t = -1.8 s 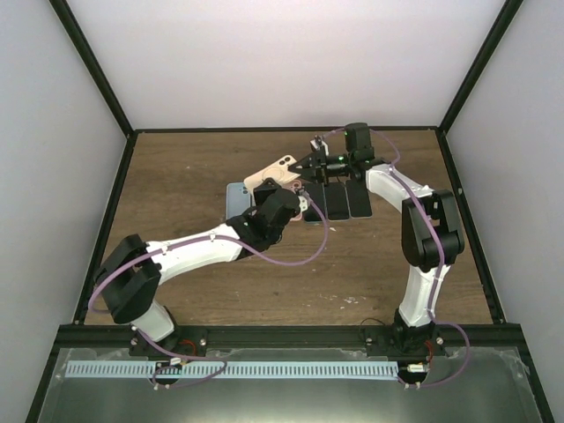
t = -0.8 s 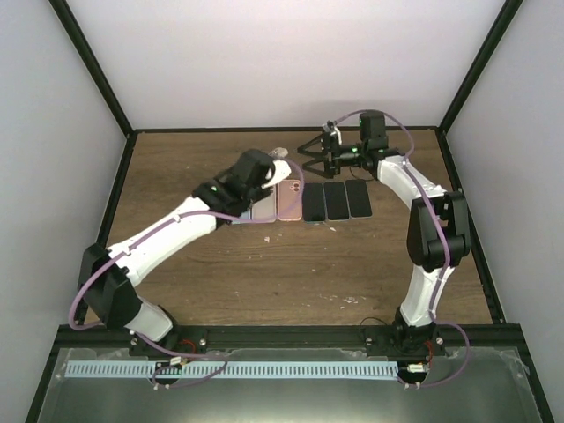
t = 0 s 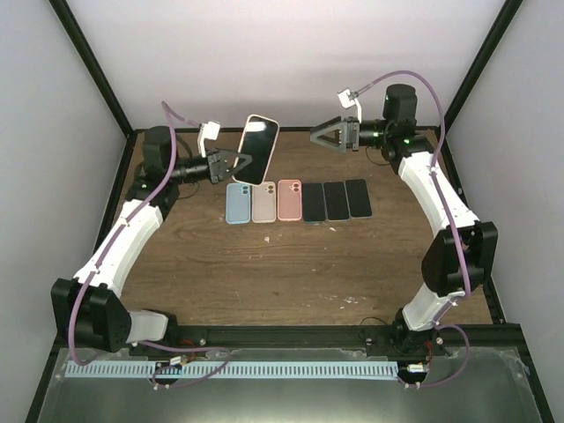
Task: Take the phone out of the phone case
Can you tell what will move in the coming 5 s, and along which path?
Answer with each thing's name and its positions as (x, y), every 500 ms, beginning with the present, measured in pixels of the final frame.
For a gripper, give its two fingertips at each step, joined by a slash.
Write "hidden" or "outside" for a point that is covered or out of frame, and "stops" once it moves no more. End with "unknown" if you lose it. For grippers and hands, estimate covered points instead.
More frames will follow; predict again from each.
beige phone case: (256, 150) (260, 155) (264, 162) (267, 165) (273, 166) (276, 167) (280, 170) (280, 171) (280, 173) (281, 175) (284, 177)
black phone: (256, 150) (260, 155) (264, 162) (267, 165) (273, 166) (276, 167) (280, 170) (280, 171) (280, 173) (281, 175) (284, 177)
robot's left gripper: (250, 157)/(250, 158) (252, 160)/(252, 161) (258, 169)/(257, 170) (261, 173)/(261, 174) (251, 172)/(252, 177) (246, 186)/(247, 191) (253, 189)/(254, 195) (255, 193)/(255, 198) (256, 195)/(255, 200) (256, 195)/(256, 198) (248, 194)/(250, 196)
robot's right gripper: (311, 138)/(310, 133) (290, 148)/(287, 141) (280, 148)/(279, 145) (278, 148)/(277, 147) (281, 149)/(281, 148) (290, 149)/(289, 149) (291, 150)/(290, 150) (291, 153)/(290, 153) (290, 151)/(290, 151) (292, 156)/(291, 156) (295, 157)/(294, 157)

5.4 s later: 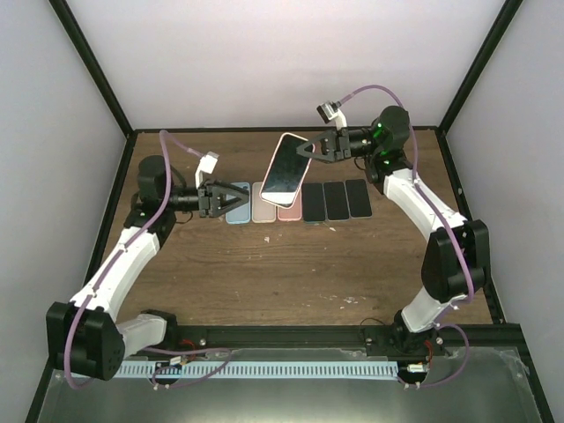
beige phone case: (287, 170) (286, 170) (285, 170) (285, 171) (285, 171) (283, 175) (274, 187) (268, 198) (267, 199) (261, 195) (249, 187)
black phone: (287, 170) (286, 170) (285, 170) (285, 171) (285, 171) (283, 175) (274, 188) (268, 199) (266, 200) (261, 195) (249, 186)
robot's left gripper: (250, 195)/(249, 200) (260, 196)/(260, 201) (260, 194)/(259, 198) (258, 194)/(257, 197) (259, 194)/(258, 198) (259, 196)/(259, 199) (264, 203)/(263, 204) (268, 204)/(267, 205) (268, 204)/(267, 204) (258, 198)/(258, 198) (249, 191)/(249, 190)
robot's right gripper: (298, 151)/(297, 151) (296, 151)/(296, 151) (297, 150)/(296, 151) (297, 151)/(296, 151) (296, 152)/(295, 152) (295, 154)/(294, 154) (282, 170)/(281, 171) (275, 184)/(275, 184) (273, 179)/(273, 179) (284, 159)/(283, 161) (278, 157)/(287, 142)

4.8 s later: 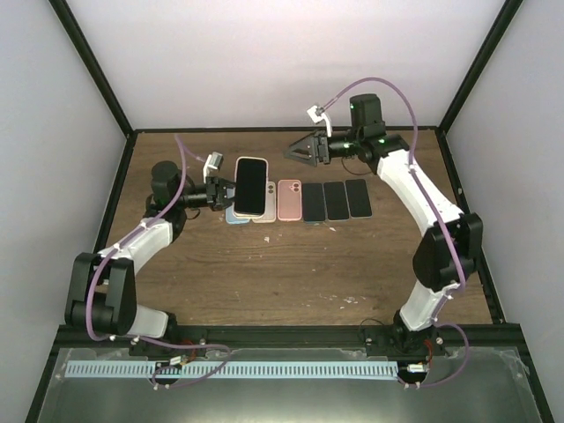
beige phone case: (250, 188) (247, 187) (245, 187) (243, 187) (243, 189) (244, 192) (242, 190) (229, 188) (208, 191) (203, 203) (211, 202)
black phone: (250, 187) (247, 185) (245, 186) (243, 186) (243, 187) (244, 190) (240, 182) (238, 174) (243, 176) stops
robot's left gripper: (251, 192)/(250, 191) (247, 192)/(247, 191) (245, 191)/(245, 190) (245, 191)/(245, 189) (245, 191)/(245, 190) (245, 194)/(245, 193) (243, 193)/(243, 192) (236, 191)/(237, 190) (203, 199)/(204, 198) (201, 206)/(203, 205) (211, 204)/(212, 203)
robot's right gripper: (284, 154)/(290, 149) (254, 184)/(265, 154) (244, 211)/(251, 182) (247, 203)/(252, 183) (247, 199)/(249, 192) (247, 192)/(247, 189) (237, 177)/(238, 174) (242, 173)/(243, 170) (255, 167)/(257, 164) (255, 169)/(256, 167) (255, 172)/(256, 169)

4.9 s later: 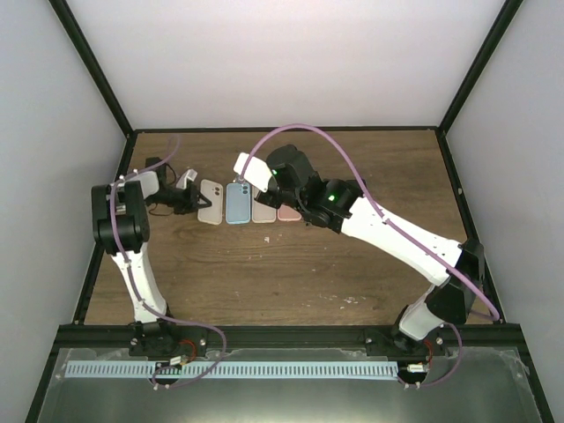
black phone: (243, 178) (243, 178) (245, 171) (245, 162) (229, 161) (224, 159) (222, 160) (206, 144) (206, 135) (218, 133) (221, 135)
robot's left gripper: (209, 205)/(210, 204) (213, 204)/(218, 201) (192, 204)/(211, 198) (177, 159)/(196, 151) (201, 162)/(203, 151) (218, 164)/(219, 158) (218, 161)/(218, 159) (200, 144)/(201, 143) (201, 136)/(201, 136) (214, 135)/(214, 136) (218, 138)/(218, 138)
robot's right gripper: (255, 171)/(256, 169) (255, 172)/(256, 170) (254, 172)/(256, 169) (249, 163)/(250, 161) (233, 172)/(233, 171) (227, 175)/(227, 174) (226, 179)/(228, 169) (226, 185)/(234, 156) (232, 170)/(248, 141) (234, 163)/(239, 155) (233, 151)/(234, 149)

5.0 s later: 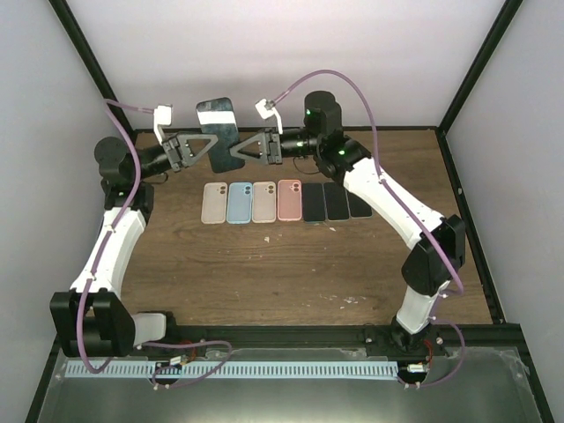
black phone: (220, 135) (226, 136) (293, 147) (358, 164) (385, 187) (387, 190) (384, 193) (381, 196) stops
robot's left gripper: (217, 138)/(217, 138) (219, 138)/(220, 141) (218, 144)/(224, 146) (218, 146)/(225, 148) (218, 146)/(225, 148) (219, 146)/(225, 148) (220, 147)/(226, 147) (220, 147)/(226, 147) (194, 142)/(208, 140) (131, 144)/(158, 140) (150, 197)/(178, 192)
robot's right gripper: (233, 151)/(234, 149) (238, 149)/(238, 148) (290, 156)/(291, 156) (367, 176)/(368, 176) (395, 196)/(396, 196) (394, 199)/(395, 200) (389, 200)/(392, 202) (383, 201)/(389, 205) (385, 186)/(403, 190) (390, 166)/(413, 164) (374, 176)/(402, 173)

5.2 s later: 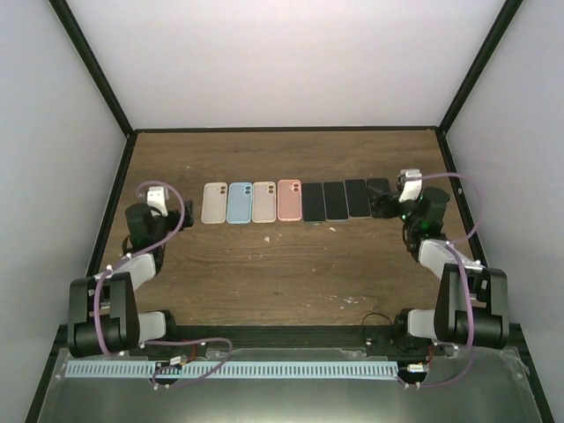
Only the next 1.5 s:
robot's right gripper: (368, 188)/(397, 184) (363, 184)/(394, 176) (365, 186)/(396, 178) (361, 205)/(392, 196)

